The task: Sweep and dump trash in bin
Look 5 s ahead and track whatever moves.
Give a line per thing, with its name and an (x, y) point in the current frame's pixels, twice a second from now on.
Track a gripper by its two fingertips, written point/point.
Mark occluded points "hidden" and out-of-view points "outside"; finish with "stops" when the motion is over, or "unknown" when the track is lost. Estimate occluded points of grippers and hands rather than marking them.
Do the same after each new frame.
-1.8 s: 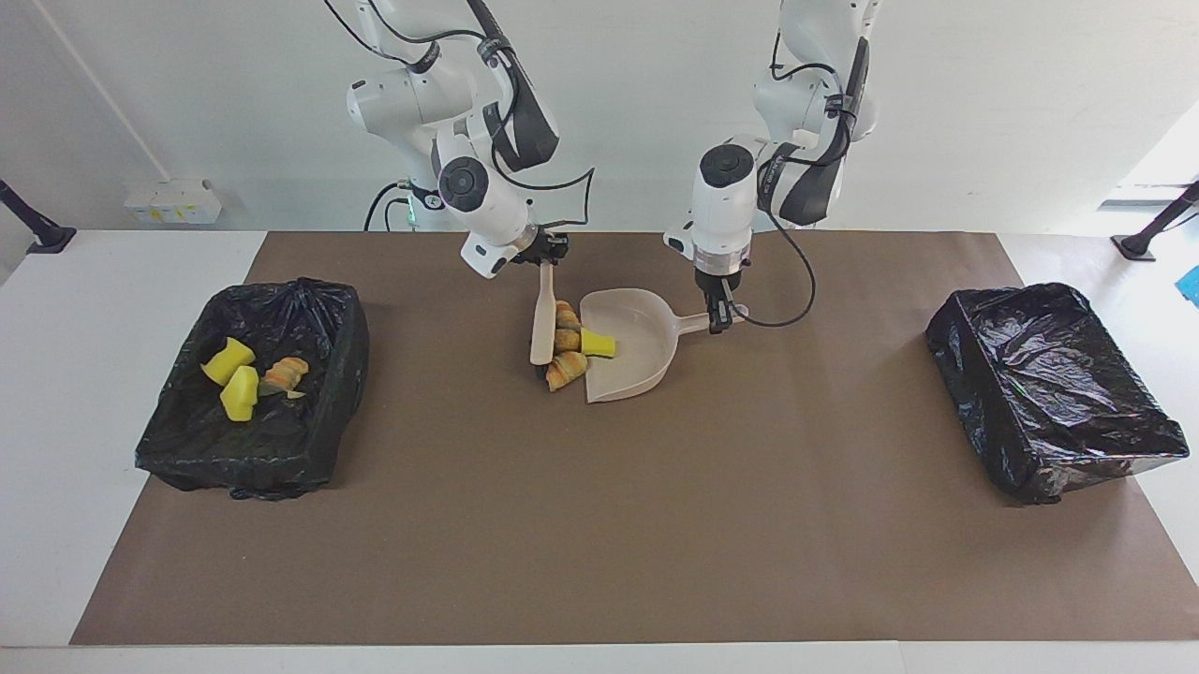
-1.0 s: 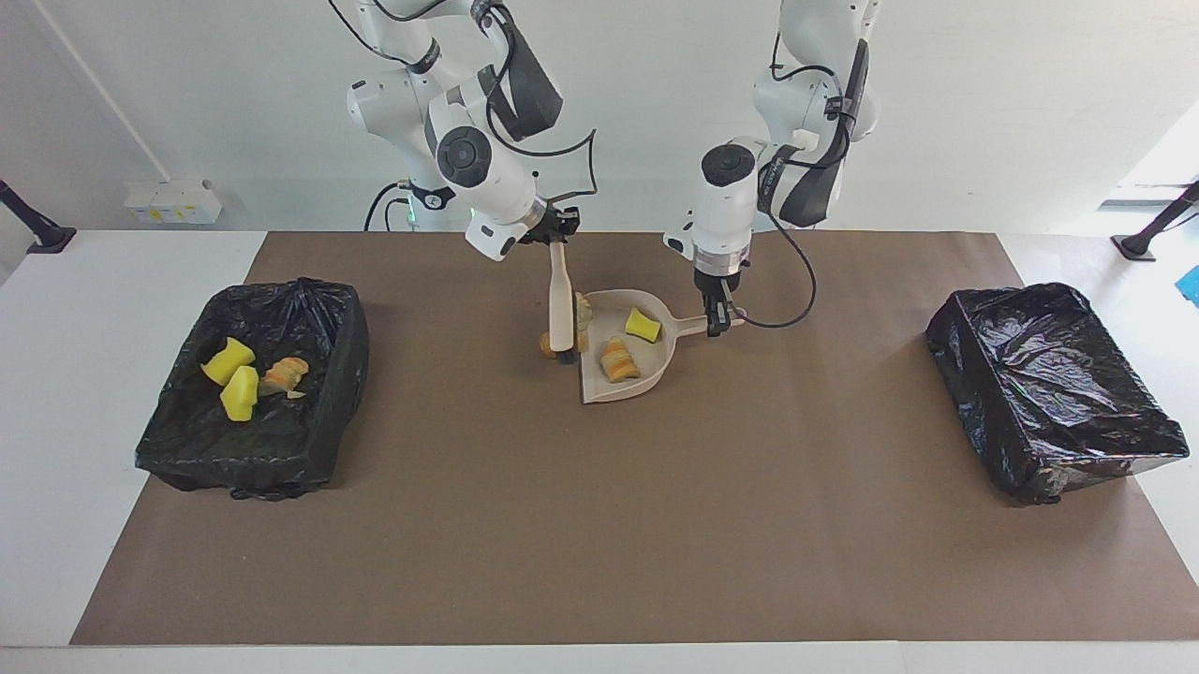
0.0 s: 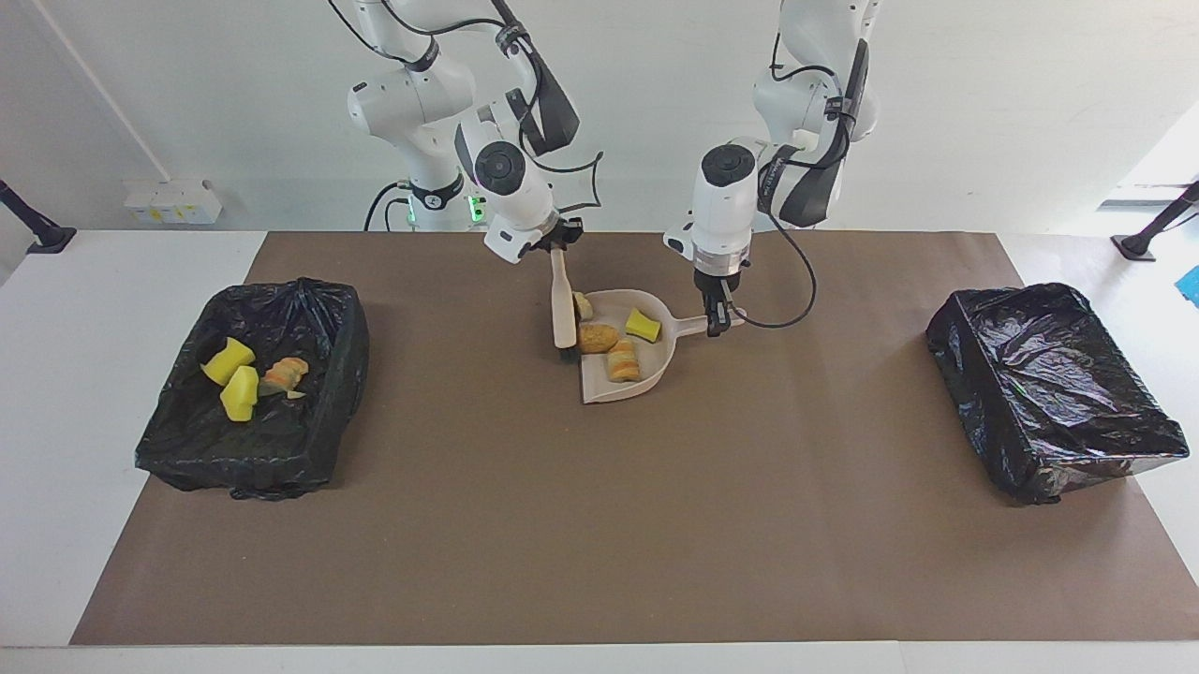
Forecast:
beige hand brush: (562, 301) (577, 299) (560, 291) (535, 287) (557, 290) (604, 292) stops
beige dustpan: (631, 344) (631, 347) (639, 355) (665, 364) (723, 371) (821, 366) (954, 325) (1060, 309) (1122, 328) (1134, 350) (1183, 328)
yellow sponge block: (643, 326) (645, 330) (654, 338) (681, 346) (740, 351) (835, 348) (962, 313) (1069, 290) (1125, 305) (1095, 345) (1116, 389)
striped croissant: (624, 361) (634, 366) (648, 377) (675, 388) (738, 399) (838, 399) (973, 357) (1083, 336) (1131, 356) (1081, 401) (1096, 426)
brown bread roll: (598, 339) (616, 343) (632, 352) (658, 362) (716, 368) (814, 363) (951, 323) (1053, 306) (1093, 329) (1044, 369) (1041, 378)
pale pastry piece: (581, 305) (606, 312) (626, 322) (650, 330) (703, 330) (797, 323) (925, 287) (1025, 272) (1071, 293) (1028, 343) (1008, 346)
robot's left gripper: (709, 324)/(713, 337) (710, 328)/(713, 340) (715, 334)/(718, 347) (748, 348)/(752, 361) (811, 352)/(818, 367) (922, 346)/(932, 362) (1043, 310)/(1055, 325) (1170, 268)/(1185, 282) outside outside outside
robot's right gripper: (553, 249)/(565, 247) (586, 248)/(598, 245) (550, 228)/(564, 226) (527, 224)/(541, 223) (542, 228)/(556, 228) (601, 240)/(614, 241) (606, 241)/(618, 241) (606, 245)/(618, 245) (601, 248)/(625, 247) (580, 269)/(626, 269) (479, 303)/(532, 308)

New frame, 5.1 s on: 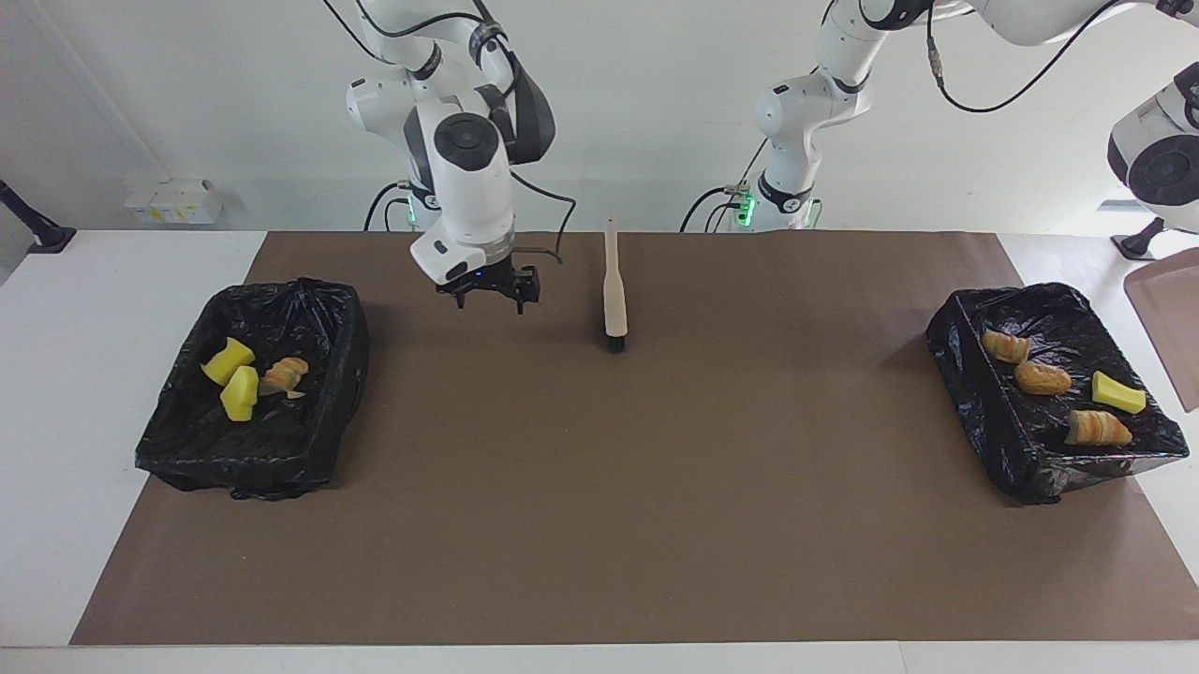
beige dustpan: (1188, 326) (1190, 311) (1059, 351) (961, 373) (870, 406) (781, 421) (685, 431) (613, 449) stops
robot's left gripper: outside outside (1137, 298)/(1153, 313) (1024, 306)/(1041, 319) (906, 322)/(925, 331) (771, 327)/(789, 334) (658, 354)/(675, 358) (604, 368)/(622, 369) (616, 366)/(670, 363) (724, 379)/(783, 381) (857, 346)/(921, 356)
robot's right gripper: (465, 304)/(519, 310) (339, 281)/(400, 288) (248, 209)/(314, 216) (246, 215)/(311, 221) (249, 215)/(314, 220) (250, 214)/(315, 220) stops

